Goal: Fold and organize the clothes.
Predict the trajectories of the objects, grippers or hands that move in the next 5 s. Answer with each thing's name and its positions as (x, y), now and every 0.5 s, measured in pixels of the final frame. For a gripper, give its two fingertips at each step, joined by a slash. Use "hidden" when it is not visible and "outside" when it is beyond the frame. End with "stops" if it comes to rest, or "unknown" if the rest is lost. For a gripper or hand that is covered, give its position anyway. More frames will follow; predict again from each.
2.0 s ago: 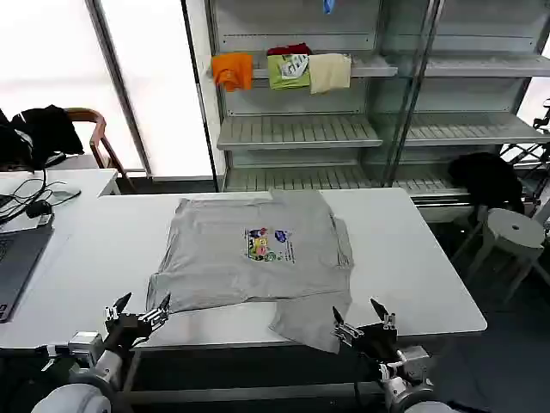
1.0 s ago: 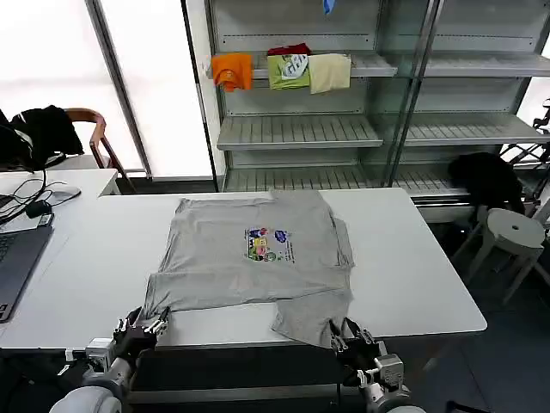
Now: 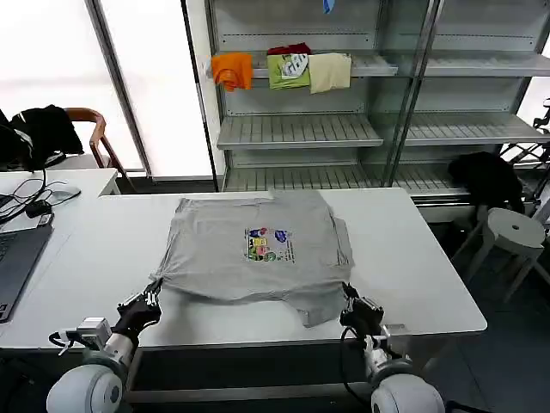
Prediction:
grey printed T-shirt: (260, 252) (258, 241) (258, 235) (258, 235) (258, 235) (258, 235) (258, 235) (260, 236) (262, 241) (258, 254) (256, 266)
robot's left gripper: (159, 278)/(159, 278) (158, 247)/(158, 247) (150, 242)/(177, 238) (152, 245)/(179, 241) (147, 256)/(175, 254) (145, 263)/(173, 262) (159, 268)/(159, 268) (162, 268)/(162, 268) (159, 267)/(159, 267) (152, 285)/(152, 285) (145, 313)/(145, 313)
robot's right gripper: (343, 271)/(343, 271) (330, 230)/(330, 230) (311, 221)/(337, 219) (313, 214)/(339, 211) (323, 241)/(350, 239) (348, 256)/(348, 256) (347, 262)/(347, 262) (350, 265)/(350, 265) (348, 268)/(348, 268) (350, 278)/(350, 278) (350, 298)/(350, 298)

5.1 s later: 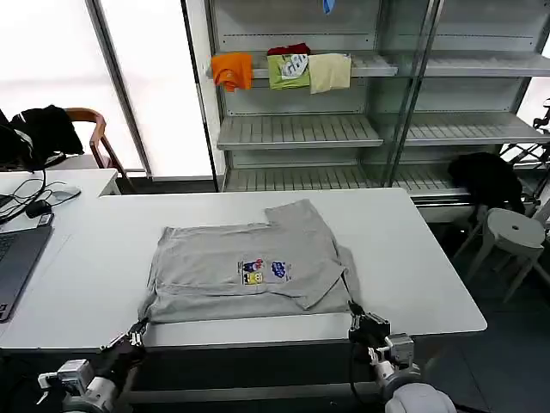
grey printed T-shirt: (255, 268) (253, 271) (253, 271) (253, 271) (253, 271) (253, 271) (253, 268) (253, 267) (251, 268) (249, 273) (248, 283)
robot's left gripper: (129, 319)/(160, 315) (115, 310)/(149, 304) (127, 252)/(158, 250) (149, 221)/(176, 220) (154, 224)/(178, 225) (156, 228)/(169, 228) (166, 229)/(166, 229) (168, 228)/(168, 228) (162, 216)/(162, 216) (157, 229)/(157, 229) (160, 250)/(160, 250)
robot's right gripper: (335, 304)/(365, 297) (340, 283)/(372, 278) (317, 223)/(346, 218) (302, 205)/(325, 200) (304, 211)/(326, 207) (313, 212)/(318, 211) (315, 215)/(315, 215) (312, 206)/(312, 206) (310, 203)/(310, 203) (314, 220)/(314, 220) (327, 242)/(327, 242)

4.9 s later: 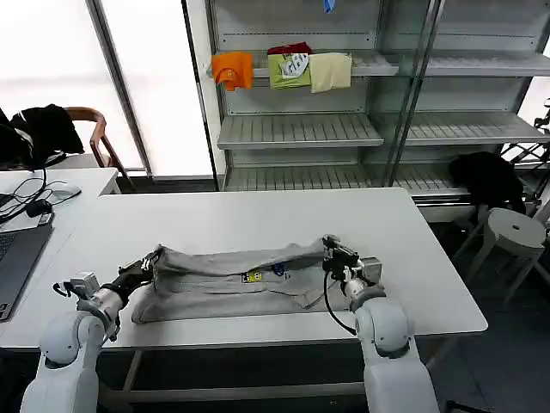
grey printed T-shirt: (248, 283) (248, 285) (248, 285) (248, 285) (249, 285) (250, 285) (250, 285) (236, 284) (166, 278) (129, 275) (165, 279)
robot's left gripper: (160, 247)/(160, 247) (157, 257)/(157, 257) (145, 264)/(169, 264) (138, 267)/(164, 267) (130, 272)/(160, 270) (144, 277)/(153, 276) (155, 283)/(156, 283) (152, 276)/(152, 276) (89, 250)/(90, 250) (38, 229)/(39, 229) (140, 247)/(141, 248)
robot's right gripper: (325, 238)/(325, 238) (329, 253)/(329, 253) (320, 266)/(347, 259) (350, 266)/(378, 259) (355, 229)/(386, 227) (353, 219)/(385, 218) (360, 218)/(391, 218) (367, 214)/(399, 215) (369, 220)/(400, 221) (365, 231)/(395, 231) (369, 238)/(400, 238)

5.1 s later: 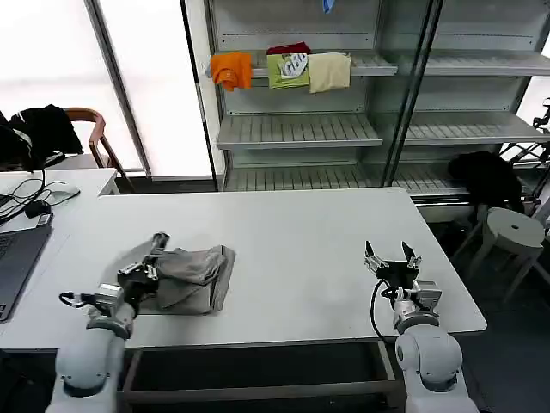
grey printed T-shirt: (169, 280) (172, 281) (174, 281) (174, 281) (174, 281) (174, 281) (174, 281) (174, 280) (163, 278) (90, 264) (60, 259)
robot's left gripper: (152, 250)/(152, 251) (197, 255)/(198, 256) (203, 257)/(231, 261) (217, 259)/(246, 262) (145, 253)/(175, 251) (116, 262)/(146, 258) (118, 274)/(146, 270) (136, 276)/(137, 276) (138, 274)/(138, 274) (69, 246)/(69, 246) (21, 200)/(23, 200)
robot's right gripper: (369, 238)/(400, 239) (367, 239)/(397, 240) (365, 241)/(396, 240) (362, 240)/(392, 240) (353, 242)/(383, 240) (349, 242)/(379, 239) (347, 242)/(377, 239) (349, 242)/(379, 239) (349, 241)/(379, 238) (347, 239)/(377, 236) (347, 244)/(377, 240)

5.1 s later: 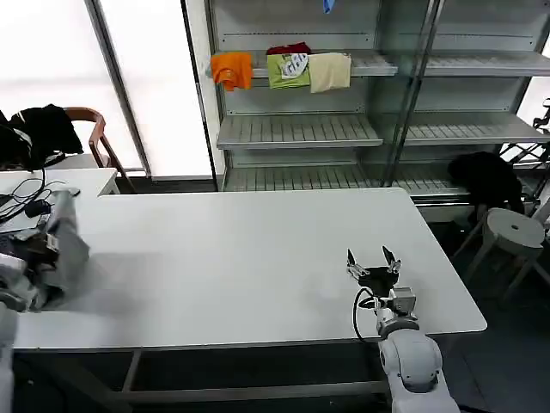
grey printed T-shirt: (56, 258) (126, 267) (195, 264) (220, 263) (220, 264) (221, 264) (223, 264) (228, 265) (233, 266) (240, 266) (253, 268)
robot's left gripper: (48, 214)/(49, 215) (164, 249)/(165, 250) (225, 234)/(253, 243) (241, 220)/(270, 227) (185, 216)/(216, 219) (160, 218)/(192, 219) (144, 223)/(176, 223) (137, 227)/(170, 227) (141, 232)/(173, 231) (147, 236)/(178, 236) (147, 238)/(179, 238)
robot's right gripper: (350, 246)/(380, 243) (357, 246)/(387, 243) (346, 245)/(376, 242) (307, 243)/(336, 240) (270, 255)/(292, 255) (266, 265)/(266, 265) (278, 262)/(278, 262) (306, 260)/(306, 260) (303, 258)/(326, 263) (284, 262)/(284, 263) (281, 267)/(281, 267)

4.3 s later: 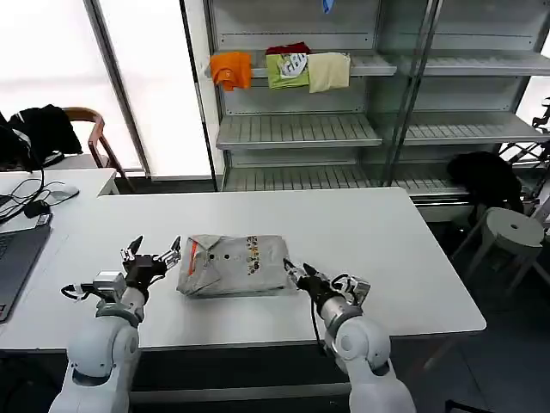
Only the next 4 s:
grey printed T-shirt: (235, 266) (248, 267) (260, 269) (272, 270) stops
robot's left gripper: (145, 235)/(176, 235) (147, 237)/(179, 237) (145, 240)/(177, 240) (150, 242)/(181, 241) (144, 240)/(175, 239) (146, 244)/(175, 242) (145, 246)/(174, 244) stops
robot's right gripper: (285, 256)/(306, 261) (279, 267)/(279, 267) (294, 264)/(294, 264) (310, 264)/(335, 267) (349, 256)/(379, 251) (388, 250)/(420, 243) (398, 248)/(431, 241) stops

